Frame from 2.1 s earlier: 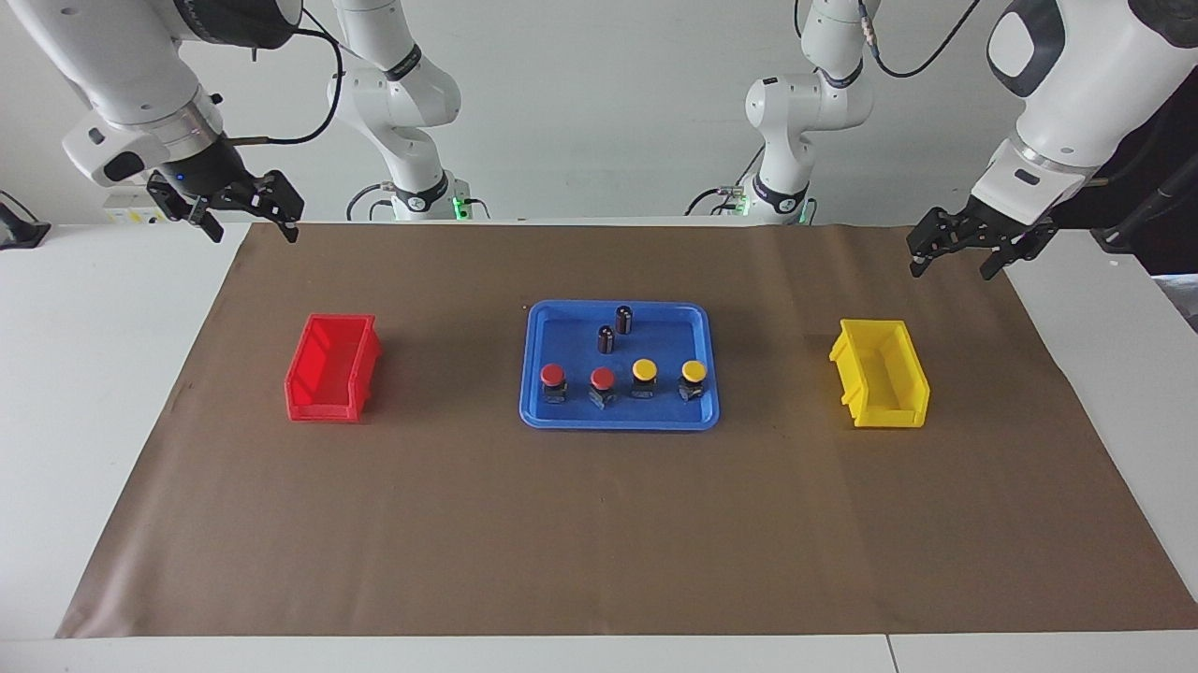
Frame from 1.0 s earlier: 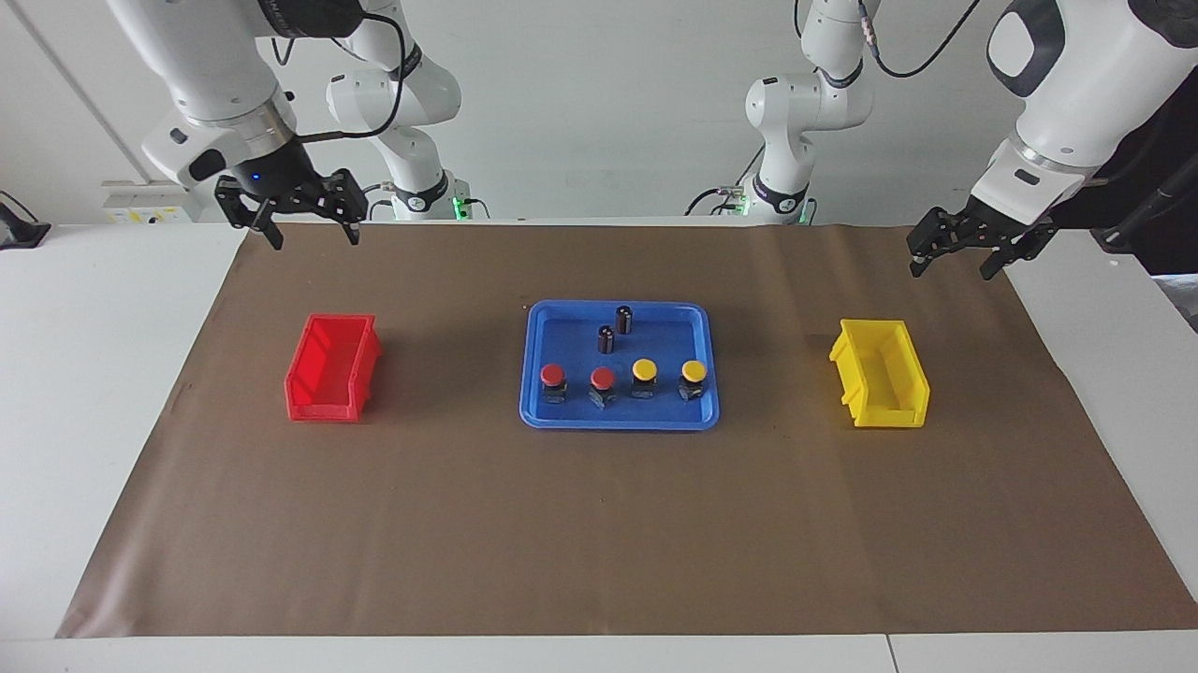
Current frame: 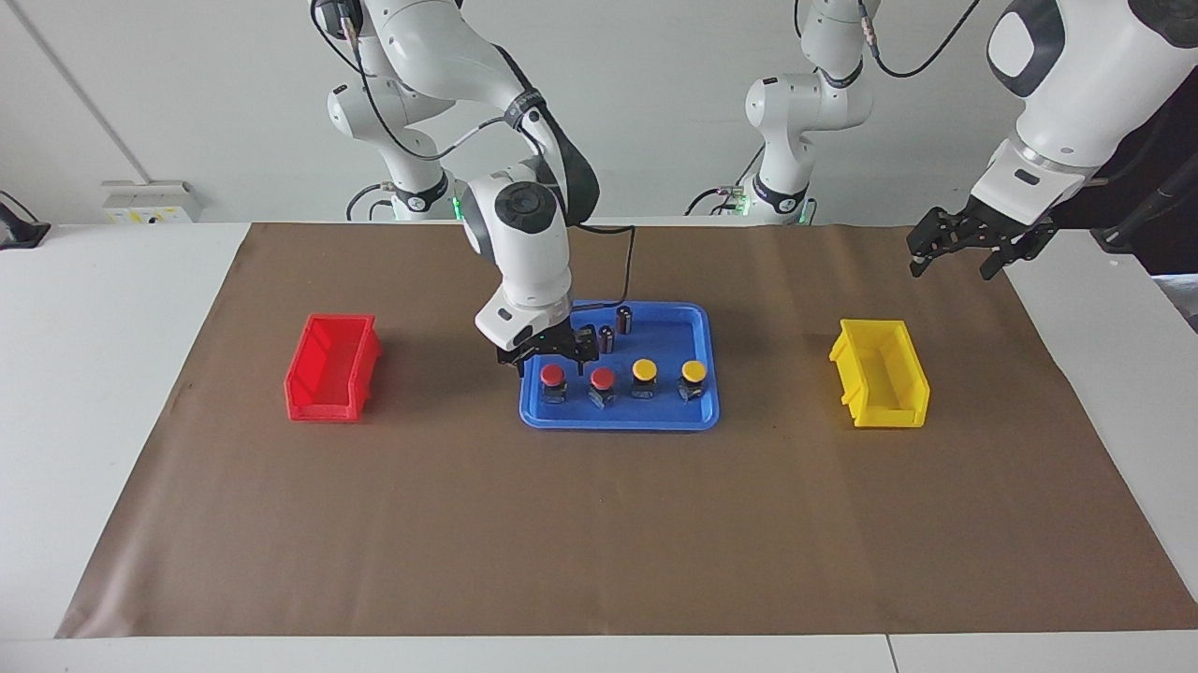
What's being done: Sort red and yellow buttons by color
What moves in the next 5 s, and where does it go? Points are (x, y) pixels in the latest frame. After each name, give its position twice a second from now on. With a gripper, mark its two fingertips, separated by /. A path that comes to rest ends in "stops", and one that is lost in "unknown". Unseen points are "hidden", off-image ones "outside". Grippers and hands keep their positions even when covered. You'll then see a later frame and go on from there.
red push button: (554, 383) (554, 383) (554, 382) (505, 357) (402, 332) (327, 334) (333, 338) (336, 343) stops
yellow push button: (693, 380) (693, 380) (693, 380) (693, 380) (693, 380) (692, 379) (729, 370) (826, 350) (901, 348) (890, 354) (880, 352)
robot's left gripper: (919, 272)/(984, 274) (919, 272)/(984, 274) (918, 270)/(983, 272) (887, 291)/(949, 288) (697, 348)/(747, 342) (678, 379)/(721, 373) (682, 374)/(702, 370) (784, 343)/(808, 339) (911, 345)/(935, 345) (884, 355)/(907, 356) (874, 350)/(898, 351)
robot's right gripper: (524, 374)/(579, 373) (528, 375)/(573, 374) (536, 381)/(569, 379) (517, 361)/(542, 360) (325, 315)/(351, 309) (313, 333)/(337, 326) (317, 341)/(341, 335) (322, 347)/(350, 340) (322, 329)/(374, 317) (525, 341)/(586, 335) (567, 381)/(622, 377)

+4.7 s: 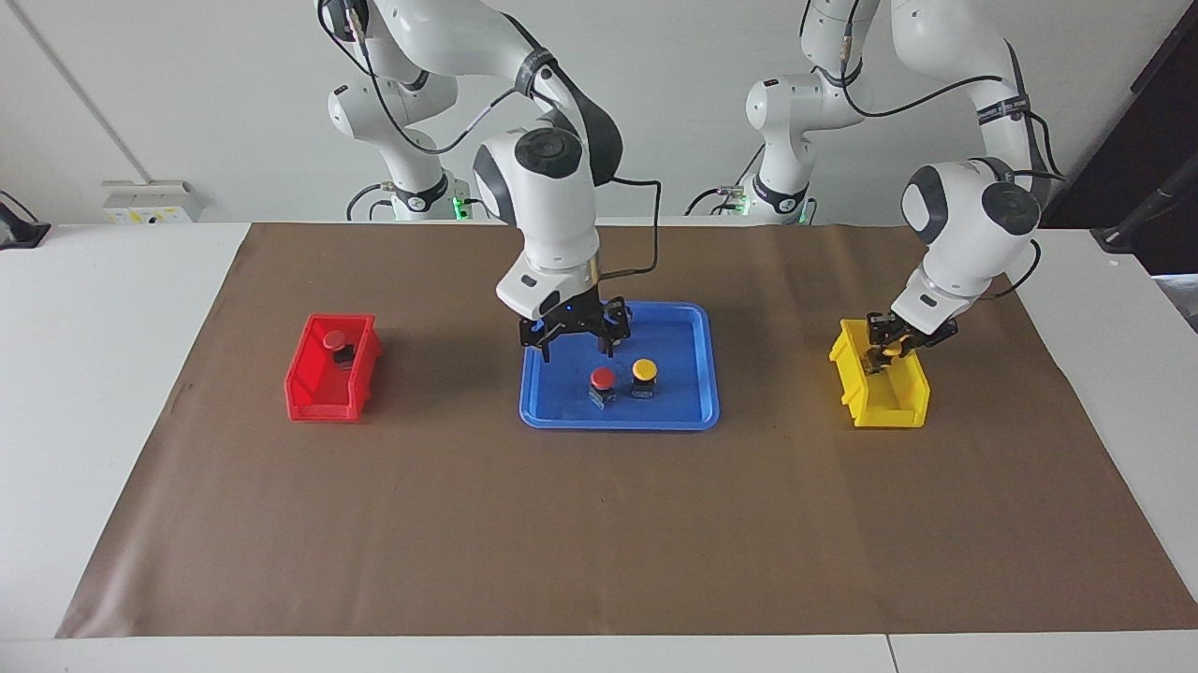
red push button: (601, 385) (601, 385) (601, 385) (601, 385) (600, 385) (541, 371) (370, 360) (316, 363) (324, 367) (329, 371) (331, 374)
yellow push button: (644, 378) (644, 378) (644, 378) (644, 378) (644, 378) (644, 378) (644, 378) (645, 378) (707, 378) (838, 382) (945, 387)
robot's left gripper: (878, 354)/(900, 355) (870, 349)/(905, 350) (909, 315)/(969, 317) (955, 253)/(1025, 258) (818, 344)/(878, 345) (712, 374)/(766, 372) (634, 369)/(686, 365) (630, 374)/(666, 369) (663, 374)/(685, 370) (882, 363)/(909, 360) (943, 382)/(968, 379)
robot's right gripper: (550, 360)/(608, 356) (572, 386)/(626, 381) (575, 389)/(621, 385) (580, 390)/(615, 386) (584, 390)/(612, 387) (549, 384)/(573, 381) (320, 347)/(347, 339) (297, 372)/(322, 363) (315, 379)/(339, 370) (306, 376)/(346, 362) (256, 316)/(320, 300)

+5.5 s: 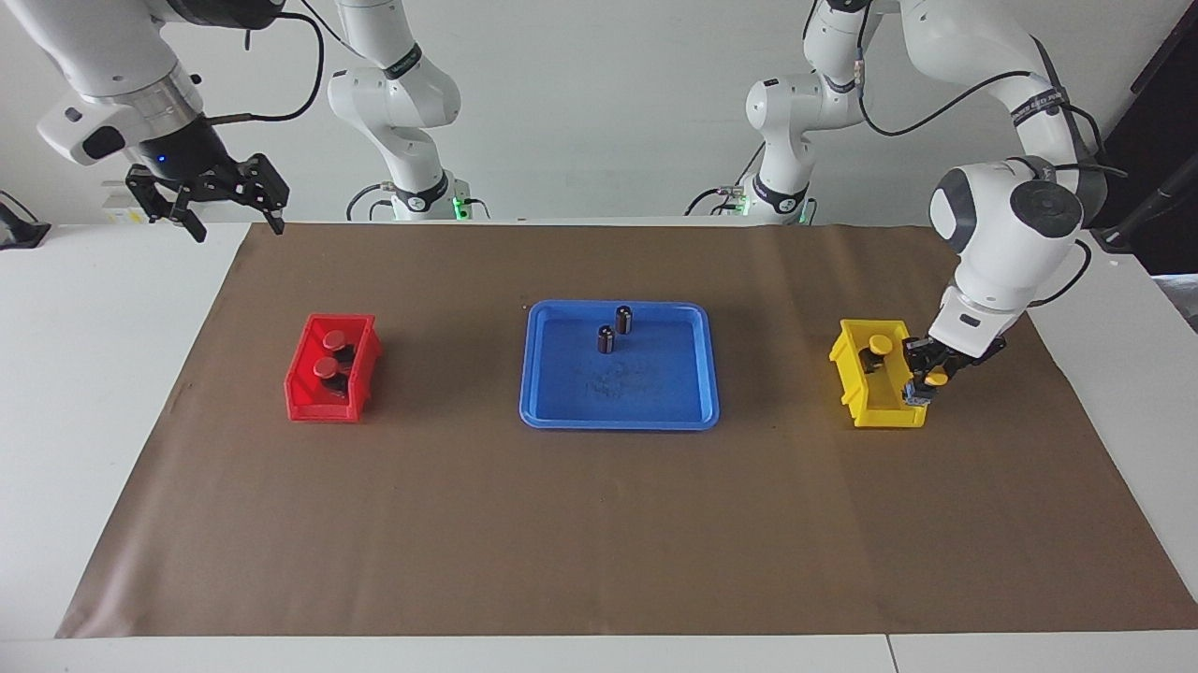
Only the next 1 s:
yellow push button: (925, 385) (900, 385) (889, 387)
robot's left gripper: (922, 380)/(946, 377) (893, 376)/(916, 374) (879, 385)/(913, 382)

